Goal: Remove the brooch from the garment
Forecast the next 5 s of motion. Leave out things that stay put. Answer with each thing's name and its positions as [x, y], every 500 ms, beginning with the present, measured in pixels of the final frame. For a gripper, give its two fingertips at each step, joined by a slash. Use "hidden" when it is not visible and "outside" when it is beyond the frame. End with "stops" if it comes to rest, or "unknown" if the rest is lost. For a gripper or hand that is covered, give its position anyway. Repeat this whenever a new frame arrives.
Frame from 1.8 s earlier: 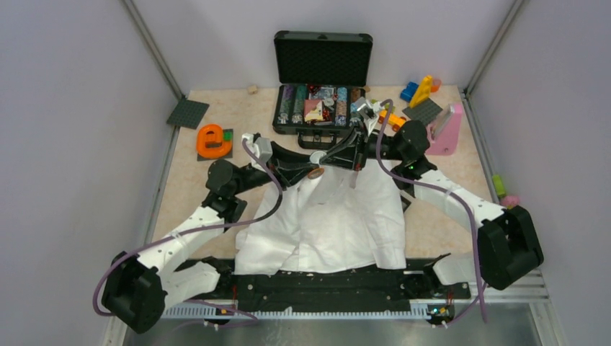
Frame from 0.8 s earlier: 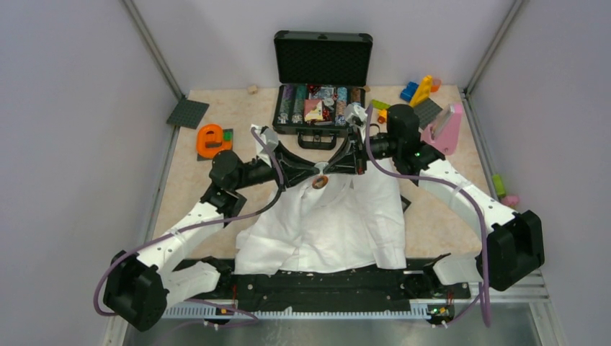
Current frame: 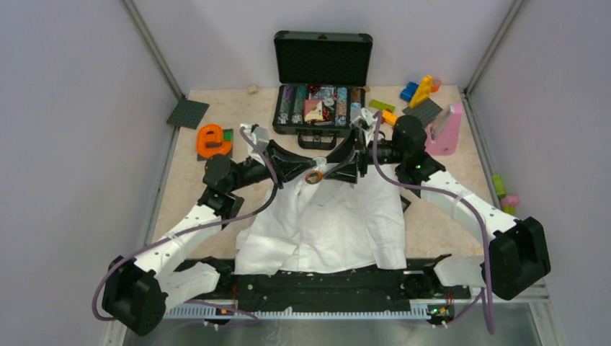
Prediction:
round brooch: [313, 177] [311, 174] [309, 173] [308, 173] [306, 171] stops
robot's left gripper: [315, 161]/[315, 161] [312, 157]/[312, 157] [312, 157]/[312, 157] [311, 157]/[311, 157] [308, 154]/[308, 154] stops
robot's right gripper: [323, 175]/[322, 161] [321, 160]/[321, 147] [313, 162]/[313, 156] [312, 160]/[312, 160] [308, 157]/[308, 156] [306, 160]/[307, 155] [316, 160]/[320, 149] [317, 155]/[318, 148] [315, 159]/[316, 152] stops

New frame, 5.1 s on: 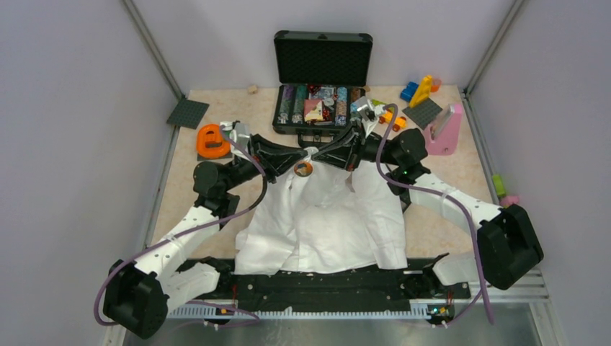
white shirt: [325, 218] [325, 218] [325, 218] [324, 217] [324, 216] [324, 215] [324, 217] [324, 216] [323, 215] [323, 213] [311, 201]
round brooch: [303, 169] [303, 171] [302, 171] [299, 167] [296, 164] [295, 163] [298, 168] [297, 166] [295, 161] [304, 151] [268, 126]
robot's left gripper: [307, 151]/[307, 151] [307, 153]/[307, 153] [307, 154]/[307, 154] [304, 150]/[304, 150] [301, 145]/[301, 145] [301, 146]/[301, 146] [299, 149]/[299, 149] [300, 149]/[300, 149] [291, 144]/[291, 144] [266, 145]/[266, 145] [229, 129]/[229, 129]
robot's right gripper: [311, 155]/[311, 154] [311, 157]/[311, 154] [311, 158]/[311, 157] [307, 153]/[307, 152] [302, 148]/[302, 147] [300, 152]/[301, 148] [307, 167]/[312, 156] [308, 165]/[312, 159] [309, 157]/[309, 156] [320, 145]/[320, 145] [286, 138]/[286, 137]

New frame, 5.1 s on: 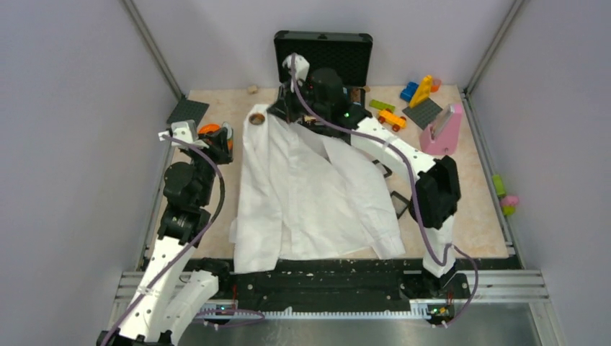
white shirt: [307, 198] [285, 175] [271, 161] stops
round brooch: [257, 119] [266, 138] [276, 155] [289, 171] [300, 185] [301, 188] [303, 190] [303, 191] stops
robot's left gripper: [225, 128]/[225, 128] [251, 129]/[251, 129] [278, 161]/[278, 161] [291, 166]/[291, 166] [296, 182]/[296, 182] [297, 184]/[297, 184] [299, 186]/[299, 186] [299, 187]/[299, 187] stops
robot's right gripper: [268, 110]/[268, 110] [263, 99]/[264, 98] [312, 169]/[329, 160] [324, 199]/[337, 183] [315, 199]/[322, 184] [307, 204]/[310, 189] [303, 197]/[305, 188] [302, 194]/[303, 188] [300, 202]/[302, 188] [304, 202]/[304, 194] [302, 201]/[303, 197]

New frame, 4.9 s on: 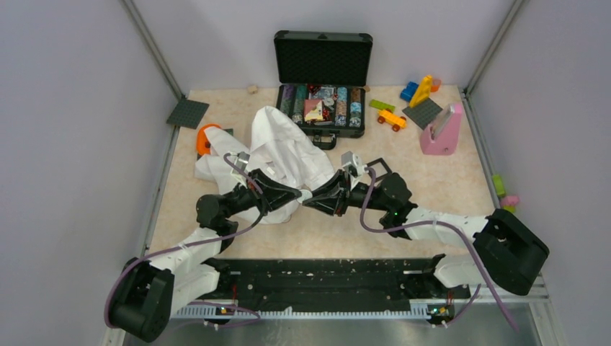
round brooch: [305, 195] [305, 195] [305, 195] [305, 195] [305, 195] [305, 196] [302, 195] [301, 192] [303, 192] [313, 201] [321, 207]
robot's right gripper: [302, 202]/[303, 197] [302, 201]/[302, 197] [302, 201]/[302, 198] [302, 202]/[302, 196] [302, 200]/[302, 197] [302, 197]/[302, 196] [302, 193]/[302, 192] [301, 191]/[301, 190] [303, 188]/[303, 188] [310, 183]/[312, 179] [322, 182]/[325, 180]

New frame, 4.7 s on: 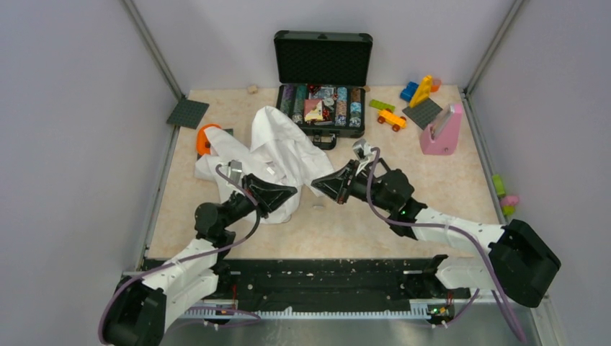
robot's left gripper: [296, 188]/[296, 188] [297, 187]/[309, 192] [311, 190]/[334, 202] [309, 203]/[330, 215] [319, 205]/[331, 212] [319, 206]/[327, 210] [306, 197]/[316, 201] [276, 195]/[286, 195] [288, 202]/[294, 203] [302, 206]/[302, 206] [304, 206]/[305, 206]
robot's right gripper: [312, 181]/[313, 180] [329, 190]/[348, 186] [365, 185]/[392, 188] [382, 187]/[408, 193] [383, 189]/[408, 195] [377, 195]/[402, 200] [360, 207]/[380, 208] [325, 207]/[342, 204] [313, 204]/[329, 200] [318, 206]/[328, 203] [317, 205]/[323, 203]

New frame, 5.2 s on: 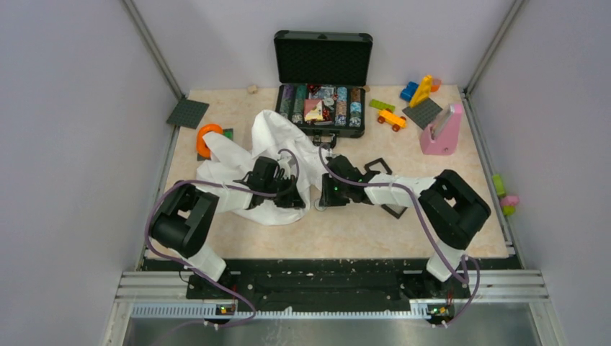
round brooch: [320, 205] [320, 204] [321, 205] [321, 205] hidden hidden hidden [320, 205] [318, 185] [316, 167] [320, 174]
robot's left gripper: [305, 205]/[305, 205] [305, 206]/[305, 206] [303, 206]/[303, 206] [301, 206]/[301, 206] [301, 206]/[301, 206] [301, 207]/[301, 207] [301, 207]/[301, 207] [301, 207]/[301, 207] [300, 207]/[301, 207] [300, 207]/[301, 207] [293, 197]/[302, 198]
robot's right gripper: [320, 204]/[325, 204] [310, 198]/[315, 198] [309, 197]/[328, 196] [309, 203]/[331, 201] [312, 207]/[330, 204] [313, 210]/[330, 208] [312, 206]/[328, 203] [313, 205]/[326, 202] [312, 188]/[325, 186] [309, 166]/[322, 165] [317, 172]/[329, 172]

